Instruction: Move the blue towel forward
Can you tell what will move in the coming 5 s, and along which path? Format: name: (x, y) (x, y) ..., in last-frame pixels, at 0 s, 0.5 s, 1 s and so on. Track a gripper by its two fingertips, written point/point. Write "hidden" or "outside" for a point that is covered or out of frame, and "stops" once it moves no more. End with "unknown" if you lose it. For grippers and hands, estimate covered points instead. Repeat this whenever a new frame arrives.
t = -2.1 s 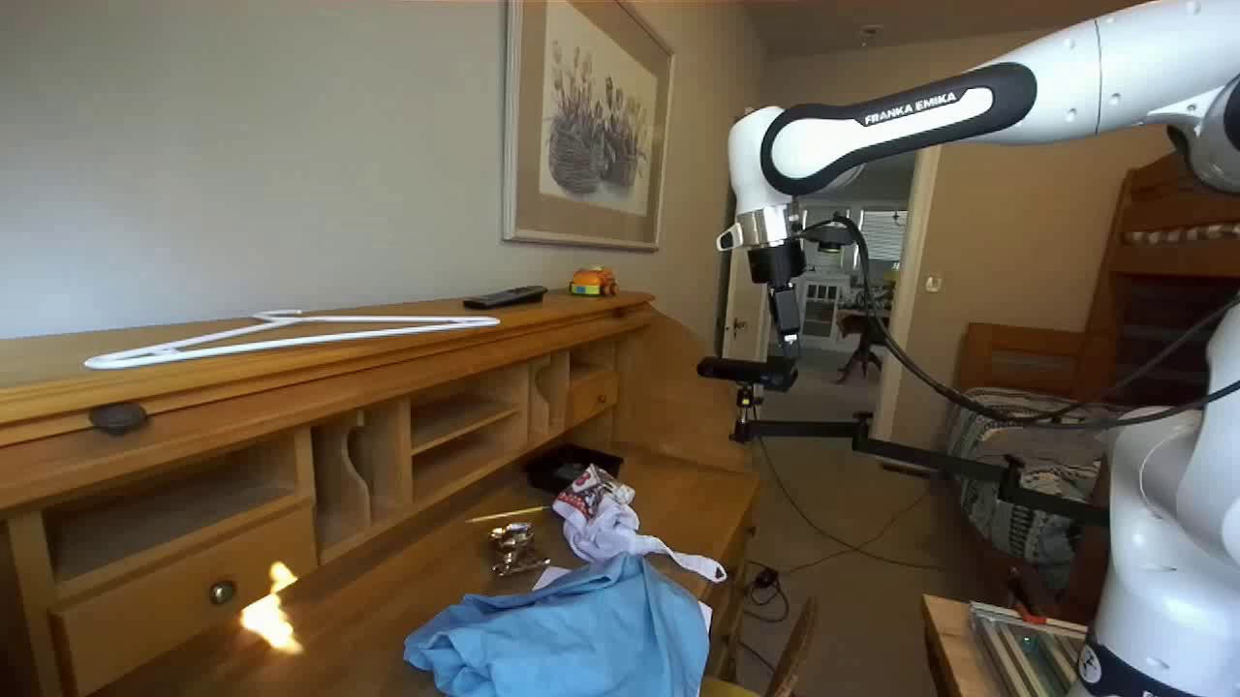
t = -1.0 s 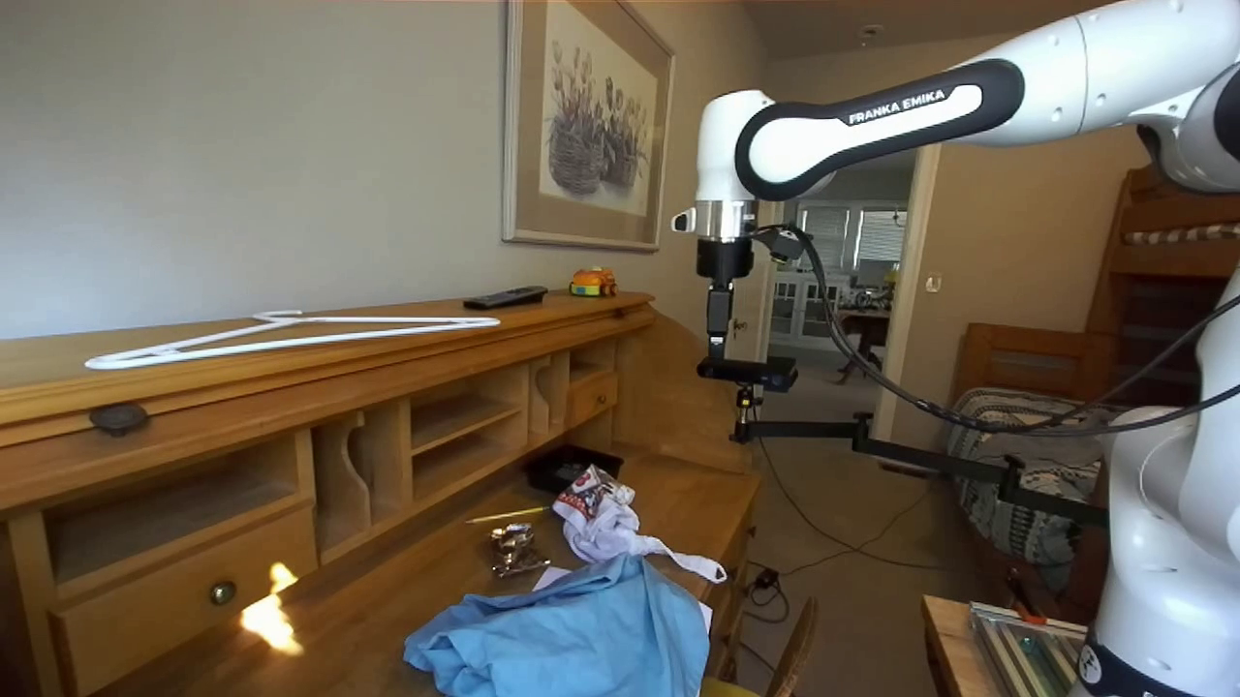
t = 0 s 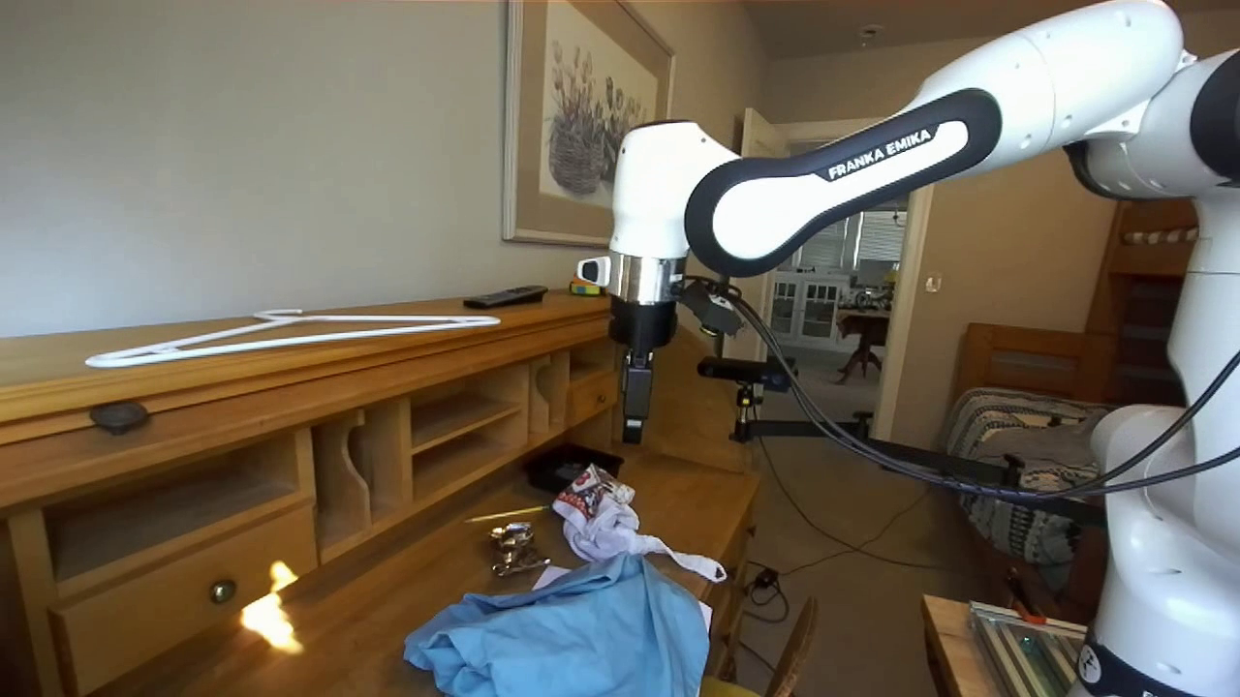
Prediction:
gripper: (631, 406)/(631, 438) (632, 451)/(631, 491) (635, 469)/(634, 511) (632, 491)/(628, 534) (619, 524)/(609, 572) (611, 534)/(600, 585) (608, 557)/(600, 599) (605, 565)/(602, 578) (606, 557)/(606, 557) (641, 533)/(641, 534) (645, 534)/(645, 535)

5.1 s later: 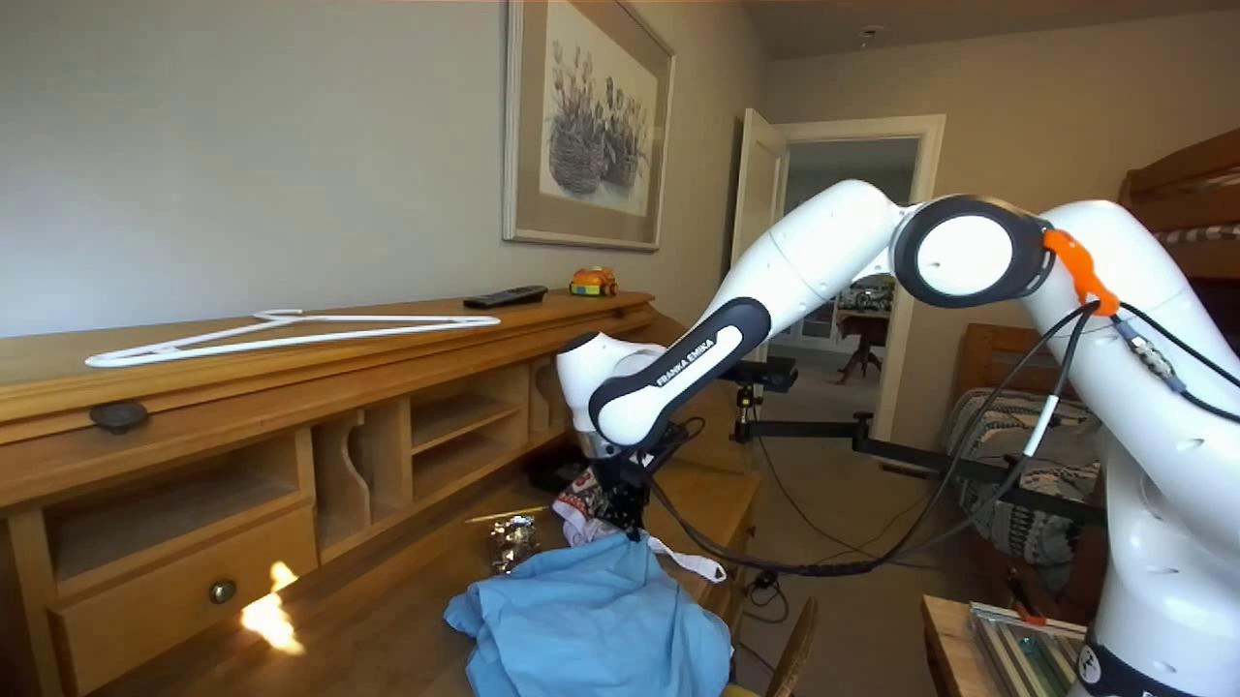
blue towel: (593, 623) (593, 622) (593, 622) (593, 622) (593, 622) (593, 622) (593, 622) (590, 622) (581, 621) (564, 619) (539, 614)
white paper sheet: hidden hidden hidden hidden hidden hidden hidden hidden (640, 639) (628, 641) (612, 641)
gripper: (641, 532)/(637, 537) (615, 507)/(594, 530) (575, 515)/(546, 548) (589, 574)/(559, 609) (600, 590)/(572, 630) (594, 611)/(569, 658) (588, 628)/(563, 678) (566, 607)/(538, 653) (544, 616)/(528, 642) (521, 604)/(520, 606) (504, 575)/(503, 576)

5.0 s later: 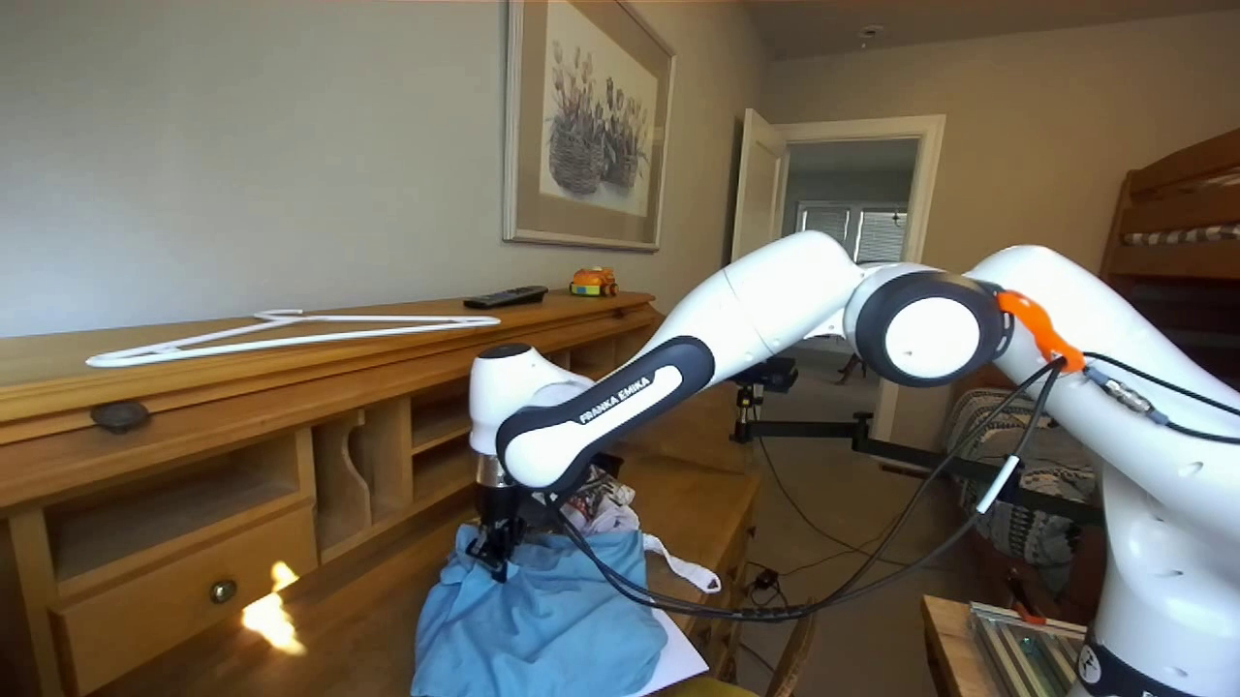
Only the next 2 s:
gripper: (504, 575)/(503, 576) (503, 560)/(488, 575) (552, 517)/(526, 550) (631, 452)/(614, 481) (673, 431)/(656, 458)

